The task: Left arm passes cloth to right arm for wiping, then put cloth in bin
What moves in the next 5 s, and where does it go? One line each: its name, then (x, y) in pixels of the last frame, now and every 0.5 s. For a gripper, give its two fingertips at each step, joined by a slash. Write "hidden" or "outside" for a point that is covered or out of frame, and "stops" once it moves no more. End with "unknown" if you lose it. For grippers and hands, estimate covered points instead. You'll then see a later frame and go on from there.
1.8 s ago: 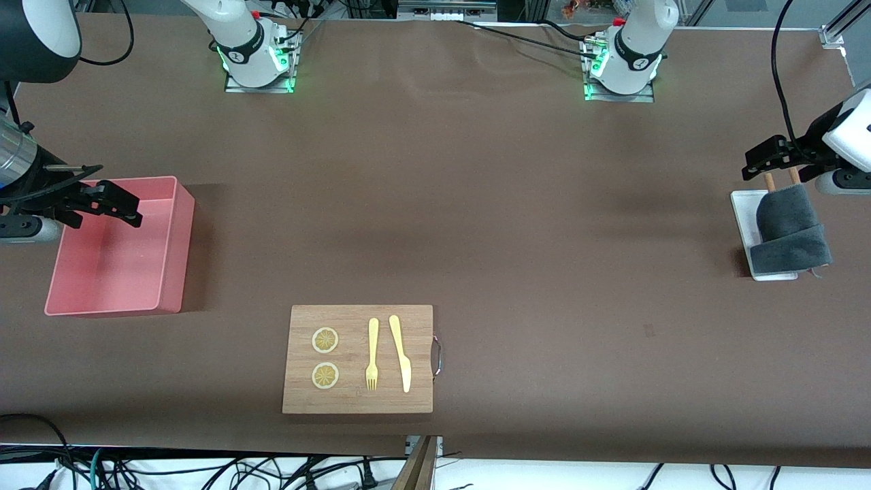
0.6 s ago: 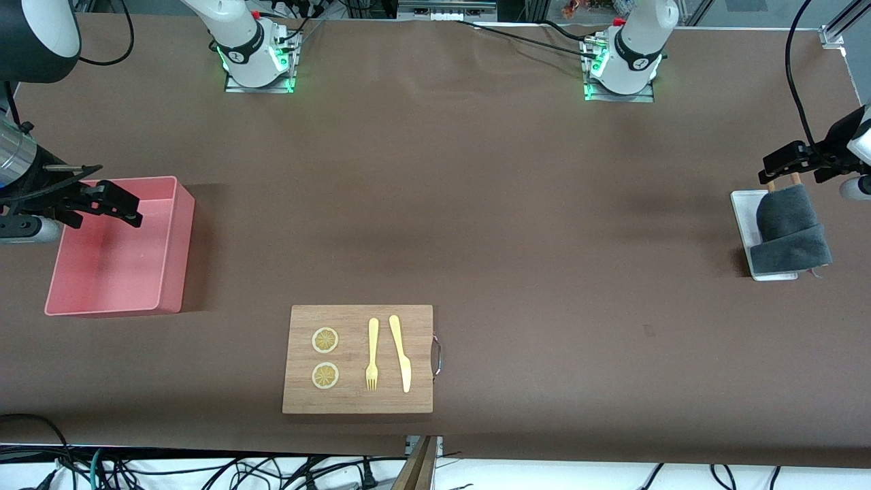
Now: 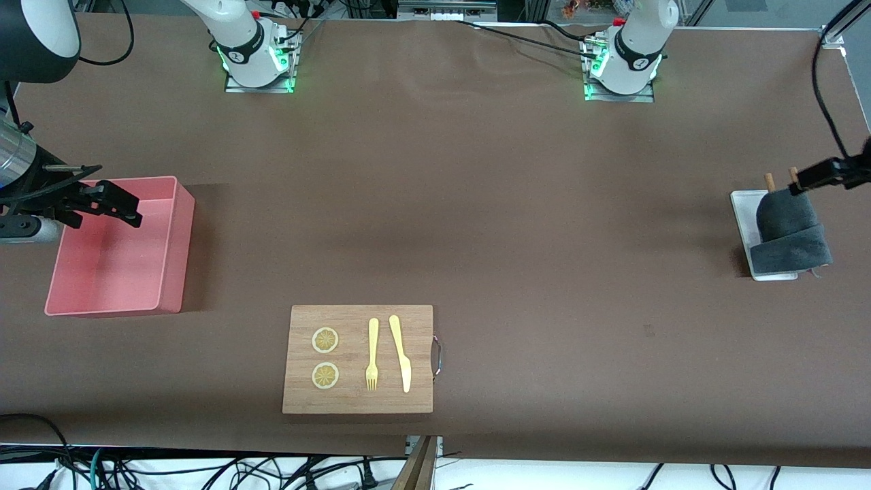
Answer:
dark grey cloth: (789, 231) (789, 231) (789, 231) (789, 231) (789, 231) (789, 231) (789, 231) (775, 224) (710, 232) (635, 236) (540, 225)
robot's left gripper: (795, 191)/(845, 184) (852, 242)/outside (771, 269)/(815, 270) (742, 262)/(781, 280) (739, 262)/(768, 289) (746, 255)/(770, 277) (755, 257)/(757, 259) (757, 248)/(757, 249) (744, 223)/(744, 223) (664, 205)/(665, 205) (549, 195)/(550, 195)
robot's right gripper: (82, 224)/(137, 223) (86, 226)/(140, 225) (92, 228)/(145, 227) (104, 233)/(156, 232) (107, 230)/(158, 229) (130, 225)/(180, 230) (158, 220)/(205, 231) (199, 220)/(242, 235) (225, 218)/(264, 239) (272, 218)/(305, 245) (315, 217)/(342, 249)

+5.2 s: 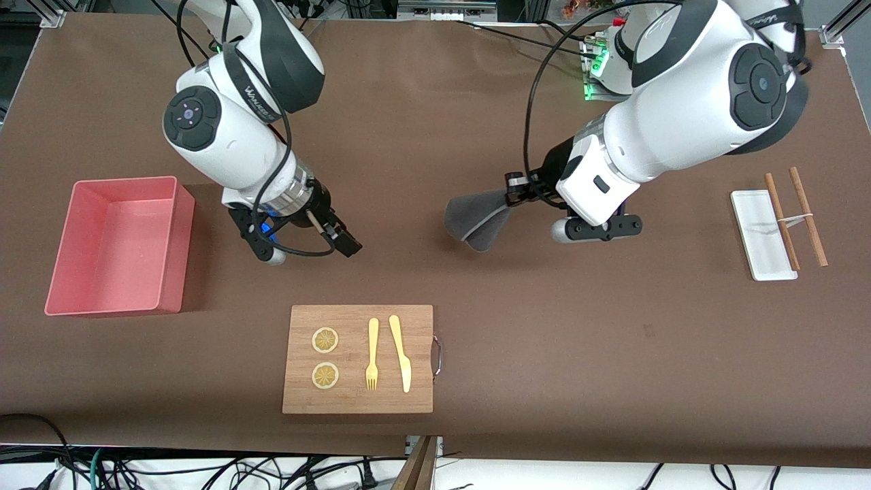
dark grey cloth: (478, 219) (463, 256) (452, 253) (444, 253) (436, 252) (427, 243) (428, 237) (435, 236) (437, 235) (429, 235) (418, 234)
robot's left gripper: (508, 199)/(509, 199) (441, 213)/(442, 213) (426, 212)/(427, 212) (421, 212)/(421, 212) (420, 213)/(421, 213) (420, 209)/(420, 209) (418, 201)/(418, 201) (418, 199)/(419, 199) (418, 199)/(419, 199) (416, 199)/(422, 201) (475, 210)/(495, 215)
robot's right gripper: (331, 216)/(356, 249) (354, 222)/(375, 256) (367, 226)/(383, 262) (393, 224)/(410, 259) (405, 225)/(419, 261) (371, 250)/(384, 287) (394, 245)/(408, 280) (423, 238)/(433, 262) (429, 252)/(429, 252) (428, 253)/(429, 253) (420, 257)/(420, 258)

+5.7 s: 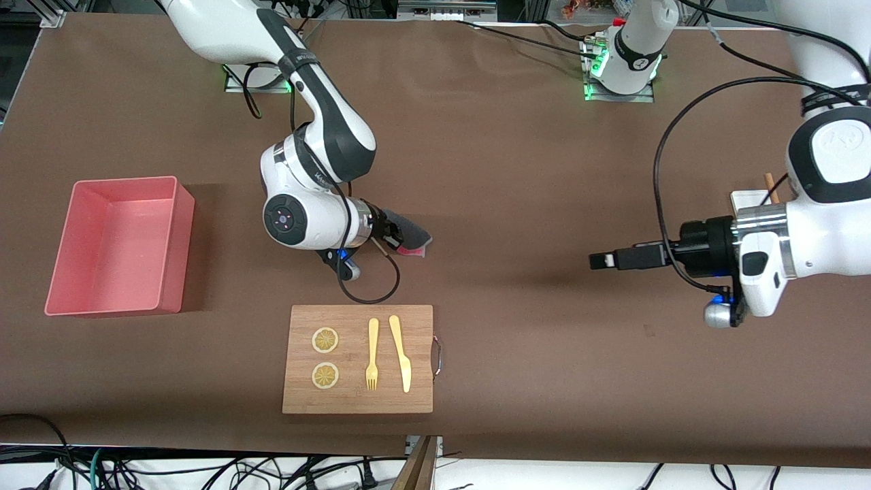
dark grey cloth: (403, 233) (390, 228) (378, 224) (342, 230) (301, 239) (277, 249) hidden hidden hidden hidden (323, 254)
robot's left gripper: (590, 260)/(612, 256) (644, 268)/(686, 262) (715, 286)/(764, 274) (754, 298)/(802, 289) (727, 245)/(776, 237) (689, 201)/(737, 197) (686, 218)/(734, 214) stops
robot's right gripper: (395, 223)/(395, 224) (387, 206)/(388, 206) (354, 224)/(355, 224) (290, 241)/(290, 241) (234, 244)/(234, 244) (249, 250)/(250, 250) (331, 249)/(331, 249) (394, 241)/(395, 242) (409, 241)/(410, 242) (352, 254)/(352, 254) (281, 256)/(282, 256)

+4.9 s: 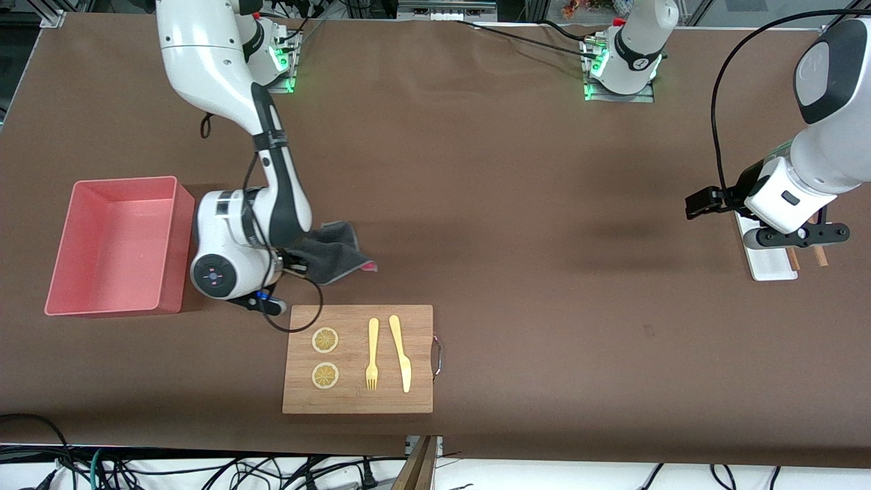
dark grey cloth: (328, 253) (278, 259) (214, 250) (134, 221) (100, 211) (119, 223) (137, 233) (131, 251) stops
robot's left gripper: (689, 214)/(738, 211) (688, 213)/(737, 210) (687, 214)/(736, 211) (690, 214)/(739, 211) (692, 215)/(741, 211) (692, 215)/(741, 211) (692, 213)/(742, 210) (692, 212)/(742, 208) (693, 211)/(743, 208) (694, 211)/(743, 207) (709, 219)/(760, 218)
robot's right gripper: (289, 256)/(289, 256) (233, 258)/(233, 258) (196, 247)/(197, 247) (86, 215)/(87, 215) (57, 206)/(58, 206) (87, 221)/(87, 221) (91, 233)/(110, 232) (59, 235)/(104, 233) (63, 212)/(112, 213) (72, 188)/(123, 190) (57, 167)/(112, 168)

